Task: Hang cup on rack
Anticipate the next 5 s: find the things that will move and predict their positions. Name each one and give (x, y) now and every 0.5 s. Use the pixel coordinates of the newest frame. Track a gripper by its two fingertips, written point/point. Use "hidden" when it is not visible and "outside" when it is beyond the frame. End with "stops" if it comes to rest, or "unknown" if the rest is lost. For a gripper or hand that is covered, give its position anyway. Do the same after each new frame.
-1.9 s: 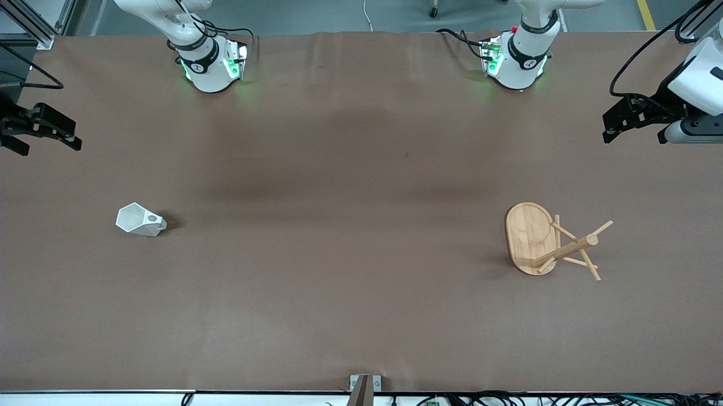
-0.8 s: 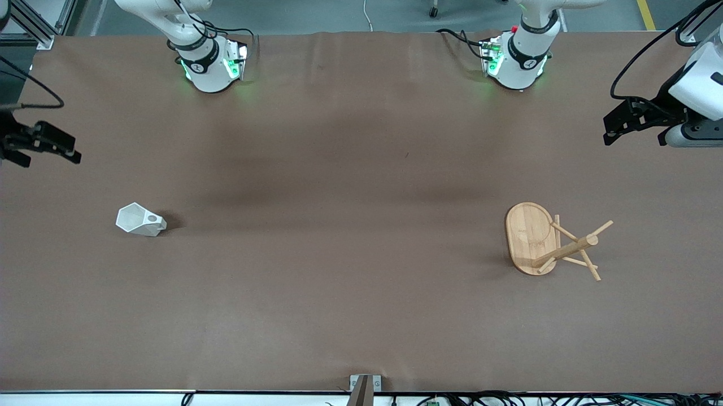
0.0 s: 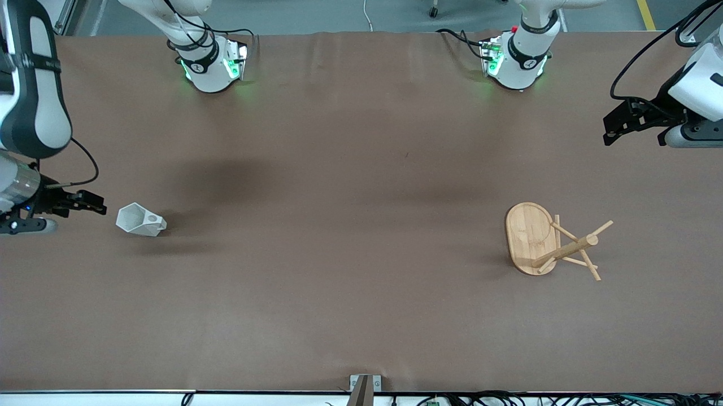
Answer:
white faceted cup: (140, 220) (140, 220) (135, 222) (130, 224) (126, 225) (137, 222) (174, 211) (250, 187) (295, 169) (326, 161) (338, 150)
robot's left gripper: (608, 140)/(659, 139) (608, 140)/(659, 139) (608, 140)/(659, 139) (608, 140)/(659, 139) (608, 140)/(659, 139) (608, 140)/(658, 140) (602, 137)/(652, 137) (551, 124)/(599, 134) (479, 87)/(520, 113) (424, 68)/(457, 101) (387, 79)/(414, 114)
robot's right gripper: (67, 212)/(101, 210) (87, 215)/(117, 212) (108, 217)/(127, 216) (121, 219)/(123, 219) (108, 224)/(109, 224) (85, 224)/(87, 224) (157, 213)/(158, 213) (237, 189)/(238, 188) (282, 175)/(282, 174) (315, 167)/(315, 167) (325, 156)/(326, 155)

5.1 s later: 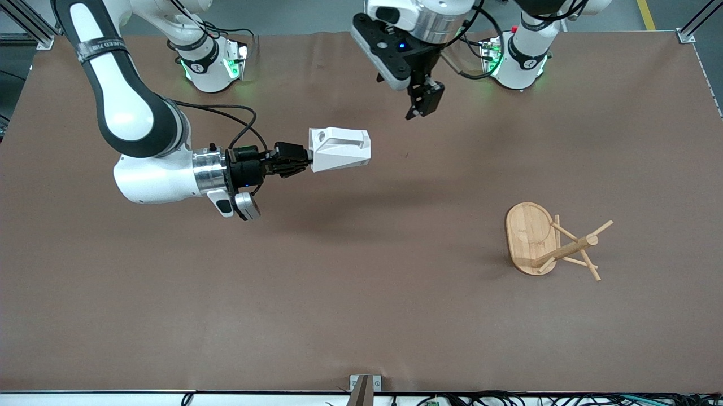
white faceted cup: (339, 149) (342, 143) (343, 131) (345, 126) (347, 124) (348, 124) (349, 124) (354, 128) (388, 148) (448, 179) (506, 202)
robot's left gripper: (383, 80)/(410, 115) (364, 88)/(388, 122) (356, 102)/(376, 137) (355, 105)/(372, 141) (354, 105)/(371, 140) (359, 107)/(373, 139) (363, 109)/(374, 135) (365, 111)/(378, 137) (389, 122)/(414, 141) (443, 152)/(473, 166) (496, 174)/(529, 183)
robot's right gripper: (326, 155)/(327, 154) (331, 150)/(331, 149) (333, 140)/(333, 140) (338, 134)/(338, 133) (339, 133)/(339, 132) (340, 132)/(340, 131) (341, 132)/(341, 131) (337, 140)/(337, 126) (297, 182)/(301, 163) (190, 231)/(205, 218) (129, 248)/(157, 239)

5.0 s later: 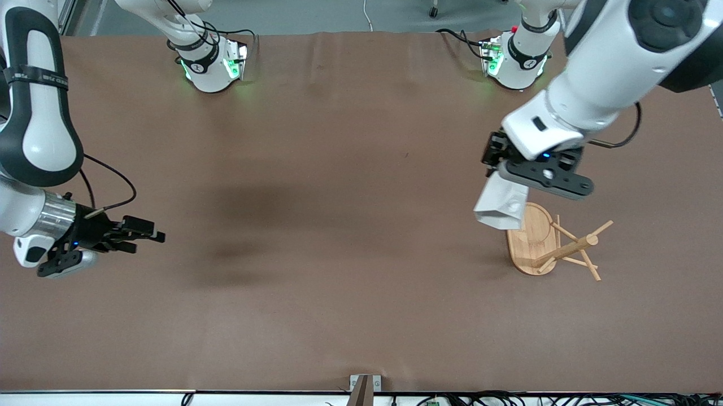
white faceted cup: (502, 201) (545, 212) (516, 202) (511, 210) (516, 215) (527, 220) (534, 224) (538, 227) (542, 230) (546, 232) (549, 236)
robot's left gripper: (491, 172)/(524, 182) (528, 186)/(559, 190) (502, 177)/(530, 183) (501, 185)/(526, 192) (503, 190)/(528, 197) (514, 195)/(539, 202) (523, 198)/(548, 205) (528, 203)/(553, 210) (530, 205)/(554, 213) (536, 206)/(560, 214) (539, 210)/(573, 220)
robot's right gripper: (134, 248)/(160, 238) (66, 219)/(107, 214) (38, 197)/(83, 190) (22, 162)/(68, 162) (22, 147)/(67, 150) (15, 147)/(62, 151) stops

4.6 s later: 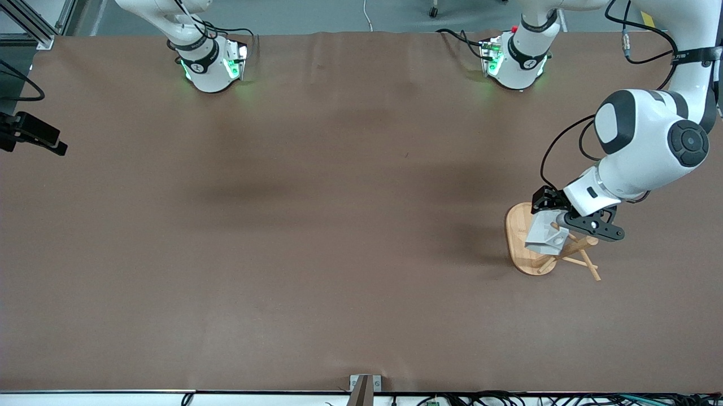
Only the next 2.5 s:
robot's left gripper: (536, 207)/(560, 215) (541, 211)/(576, 221) (551, 203)/(587, 212) (572, 167)/(614, 174) (600, 156)/(649, 162) (604, 149)/(654, 155)

